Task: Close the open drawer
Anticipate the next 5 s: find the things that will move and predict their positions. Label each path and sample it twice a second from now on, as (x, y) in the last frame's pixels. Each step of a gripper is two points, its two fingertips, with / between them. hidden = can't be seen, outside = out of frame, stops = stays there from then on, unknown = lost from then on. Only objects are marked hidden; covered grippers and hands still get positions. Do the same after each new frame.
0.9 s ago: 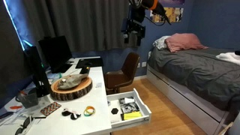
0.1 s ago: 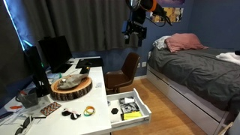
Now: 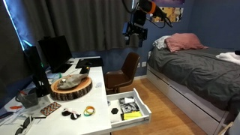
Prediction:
gripper: (140, 47)/(129, 45) (142, 60)/(131, 58) (147, 73)/(136, 70) (149, 80)/(139, 76) (149, 80)/(138, 77) (146, 86)/(136, 83) (147, 87)/(143, 85) (145, 90)/(145, 90) (145, 94)/(145, 94) (140, 96)/(140, 95) (137, 96)/(137, 96)

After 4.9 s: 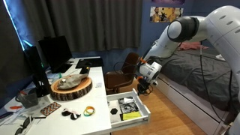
white desk drawer: (125, 109) (118, 110) (110, 111) (103, 113) (97, 113) (93, 114) (92, 114) hidden hidden hidden hidden
gripper: (138, 95)/(138, 95) (132, 97)/(132, 97) (126, 101)/(126, 101) (119, 104)/(119, 104) (114, 105)/(113, 105) (111, 106)/(111, 106) (109, 107)/(109, 107) (108, 110)/(108, 109) (112, 105)/(112, 104) (130, 89)/(125, 88) (144, 74)/(134, 74)

